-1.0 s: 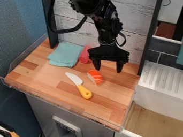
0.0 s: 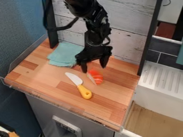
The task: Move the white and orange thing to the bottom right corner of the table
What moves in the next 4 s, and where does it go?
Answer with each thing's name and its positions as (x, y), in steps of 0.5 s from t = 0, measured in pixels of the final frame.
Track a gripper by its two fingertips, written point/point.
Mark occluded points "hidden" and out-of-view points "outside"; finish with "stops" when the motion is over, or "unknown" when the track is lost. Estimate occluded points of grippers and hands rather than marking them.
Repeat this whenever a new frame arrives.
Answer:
orange and white toy sushi: (95, 77) (95, 77) (95, 77) (95, 77) (93, 76) (96, 78) (103, 80) (105, 98) (110, 106)
black robot gripper: (85, 73)/(104, 68) (92, 78)/(108, 71) (90, 82)/(105, 76) (89, 82)/(102, 78) (87, 81)/(99, 77) (90, 82)/(103, 79) (95, 84)/(110, 83) (97, 101)/(112, 101) (102, 109)/(118, 110)

